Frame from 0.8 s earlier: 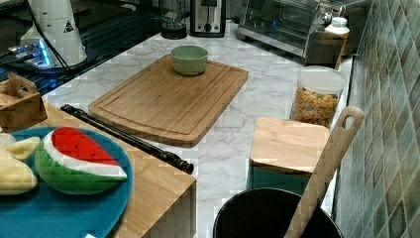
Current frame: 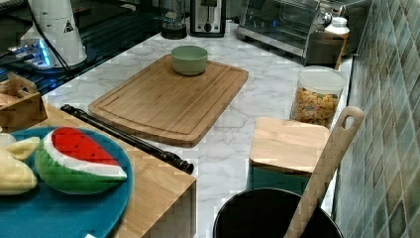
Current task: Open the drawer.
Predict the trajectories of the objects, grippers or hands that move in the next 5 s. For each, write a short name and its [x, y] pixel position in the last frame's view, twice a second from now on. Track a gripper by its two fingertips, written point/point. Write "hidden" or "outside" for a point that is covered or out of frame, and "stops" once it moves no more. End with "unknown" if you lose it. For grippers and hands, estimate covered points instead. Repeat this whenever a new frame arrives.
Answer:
wooden drawer with black handle: [71, 187] [71, 187] [71, 187] [71, 187] [71, 187] [71, 187] [71, 187] [71, 187] [71, 187] [72, 186] [86, 175]
black two-finger robot gripper: outside outside [164, 51]/[207, 40] [156, 75]/[197, 63] [147, 99]/[187, 86] [139, 111]/[177, 98] [132, 114]/[168, 101] [109, 128]/[154, 117] [110, 139]/[156, 131] [113, 142]/[159, 135] [127, 134]/[170, 123]

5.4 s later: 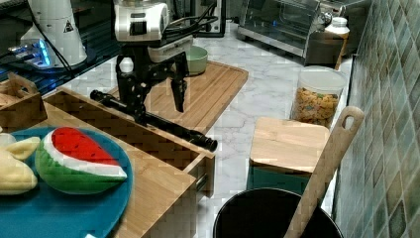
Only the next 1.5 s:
wooden drawer with black handle: [100, 164] [126, 144] [153, 124] [152, 124]
black two-finger robot gripper: [141, 127]/[180, 112] [164, 109]/[197, 97] [188, 92]/[214, 83] [183, 89]/[211, 80]

